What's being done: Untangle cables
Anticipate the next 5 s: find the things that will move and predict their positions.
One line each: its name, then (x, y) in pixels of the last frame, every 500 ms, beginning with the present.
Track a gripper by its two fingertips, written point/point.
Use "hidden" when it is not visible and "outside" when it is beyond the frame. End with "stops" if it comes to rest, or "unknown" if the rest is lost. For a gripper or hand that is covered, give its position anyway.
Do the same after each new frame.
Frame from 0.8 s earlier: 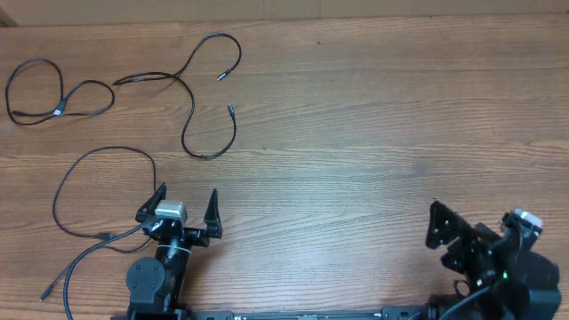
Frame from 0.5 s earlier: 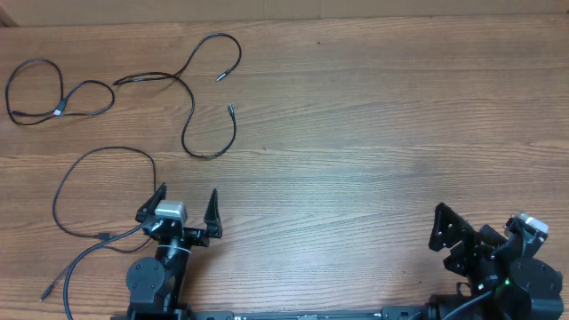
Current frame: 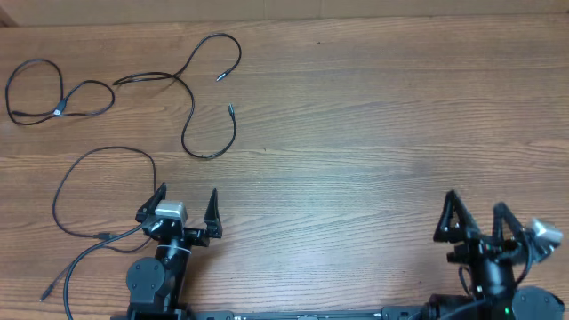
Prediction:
robot's left gripper: (166, 186)/(213, 191) (166, 186)/(214, 191) (166, 186)/(213, 191) (166, 186)/(213, 191) (166, 186)/(213, 191) (166, 186)/(213, 191) (166, 186)/(213, 191) (166, 186)/(213, 191) (152, 188)/(200, 188) stops
robot's right gripper: (453, 192)/(496, 203) (441, 168)/(481, 175) (428, 172)/(469, 178) (418, 177)/(465, 177) (420, 177)/(469, 177) (429, 175)/(477, 179) (438, 175)/(485, 181) (438, 175)/(485, 181) (438, 175)/(485, 181) (427, 175)/(474, 178) (427, 176)/(474, 178)

